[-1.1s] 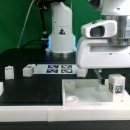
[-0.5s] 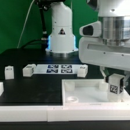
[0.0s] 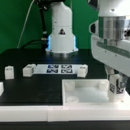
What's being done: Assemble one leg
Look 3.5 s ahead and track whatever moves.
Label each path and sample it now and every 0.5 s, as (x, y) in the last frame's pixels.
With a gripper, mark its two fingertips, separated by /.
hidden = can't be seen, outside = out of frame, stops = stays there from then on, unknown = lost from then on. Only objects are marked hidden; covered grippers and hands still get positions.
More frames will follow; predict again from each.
white table leg with markers: (117, 89) (117, 89) (117, 89) (116, 89) (115, 89) (112, 89) (105, 89) (104, 89)
white square tabletop: (93, 94) (93, 94) (93, 94) (92, 94) (92, 94) (89, 93) (83, 92) (83, 92)
gripper: (113, 82)/(120, 86) (111, 80)/(124, 89) (107, 80)/outside (104, 83)/outside (108, 84)/(123, 83) (107, 83)/(119, 84) (98, 82)/(108, 85) (93, 80)/(112, 86)

